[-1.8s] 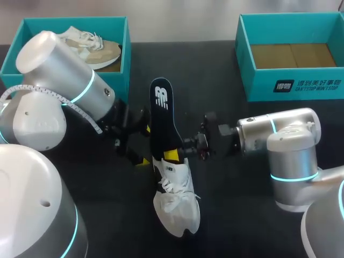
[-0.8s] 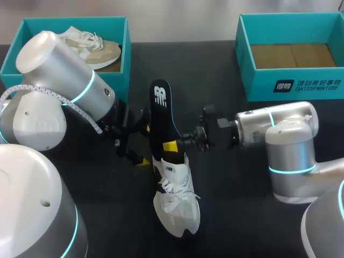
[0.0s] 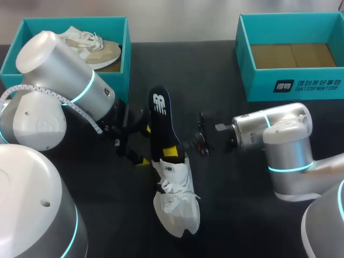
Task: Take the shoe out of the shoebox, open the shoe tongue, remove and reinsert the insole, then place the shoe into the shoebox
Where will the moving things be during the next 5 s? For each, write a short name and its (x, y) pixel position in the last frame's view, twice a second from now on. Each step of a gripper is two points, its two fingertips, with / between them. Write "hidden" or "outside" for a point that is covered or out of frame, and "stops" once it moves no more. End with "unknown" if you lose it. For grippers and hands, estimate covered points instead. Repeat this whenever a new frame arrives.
black insole with white logo: (166, 135) (167, 140) (167, 140) (167, 140) (167, 141) (167, 142) (168, 146) (169, 153) stops
robot's right gripper: (161, 150)/(161, 149) (162, 159)/(162, 158) (159, 156)/(159, 152) (158, 152)/(157, 147) (157, 143)/(156, 138) (154, 139)/(154, 138) (154, 147)/(155, 147) (156, 157)/(156, 157) (155, 155)/(156, 152) (154, 150)/(154, 147) (156, 142)/(157, 139)

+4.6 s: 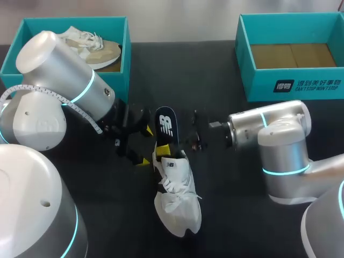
black insole with white logo: (170, 154) (170, 154) (172, 162) (170, 170) (172, 169) (172, 170) (173, 172) (174, 176) (175, 181) stops
robot's right gripper: (154, 148)/(155, 145) (157, 141)/(157, 139) (159, 149)/(159, 149) (156, 157)/(156, 157) (155, 154)/(157, 152) (156, 147)/(158, 144) (160, 144)/(160, 144) (159, 159)/(159, 159) (156, 156)/(157, 154) (154, 150)/(155, 148) (153, 146)/(154, 144)

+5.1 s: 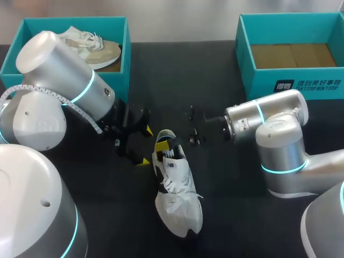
robot's left gripper: (148, 134)/(146, 159) (148, 134)/(146, 159) (148, 134)/(146, 159) (148, 134)/(146, 159) (147, 135)/(145, 160) (145, 134)/(142, 159) (144, 131)/(141, 157) (139, 130)/(135, 155) (134, 128)/(129, 152) (135, 124)/(128, 149) (118, 110)/(104, 132)
robot's right gripper: (154, 145)/(154, 144) (155, 149)/(155, 149) (153, 154)/(154, 153) (153, 149)/(156, 145) (154, 147)/(158, 144) (155, 145)/(162, 141) (158, 144)/(167, 140) (166, 139)/(178, 134) (173, 132)/(188, 125) (175, 130)/(191, 121) (178, 127)/(200, 114)

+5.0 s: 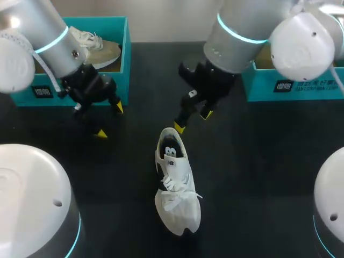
robot's left gripper: (118, 110)/(104, 132) (101, 96)/(85, 119) (94, 88)/(77, 110) stops
robot's right gripper: (178, 127)/(200, 114) (171, 128)/(199, 116) (166, 128)/(186, 123) (166, 127)/(167, 126) (158, 135)/(158, 135) (155, 137)/(155, 137) (167, 150)/(167, 150) (174, 153)/(174, 153) (175, 154)/(175, 154) (175, 161)/(175, 161) (173, 155)/(173, 155)

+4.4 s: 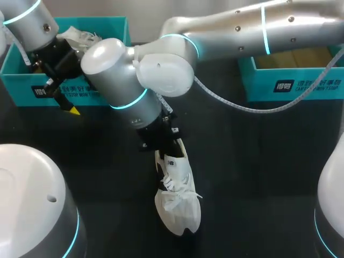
robot's right gripper: (175, 159)/(175, 159) (174, 154)/(174, 154) (175, 165)/(175, 165) (166, 158)/(166, 158) (172, 160)/(172, 160) (170, 156)/(170, 156) (166, 161)/(176, 159) (157, 164)/(186, 158) (158, 160)/(187, 153) (157, 165)/(186, 158) (157, 168)/(187, 161)

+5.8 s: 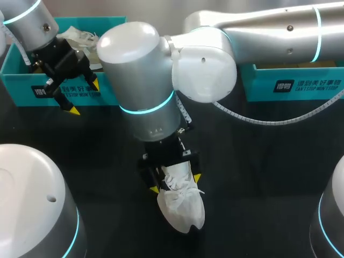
robot's right gripper: (158, 187)/(191, 177) (162, 196)/(187, 188) (174, 192)/(188, 186) (173, 173)/(184, 168) (177, 163)/(185, 159) (174, 172)/(181, 169) (177, 173)/(183, 171) (175, 162)/(181, 159) (176, 157)/(182, 153) (174, 141)/(186, 121) (171, 137)/(175, 107)

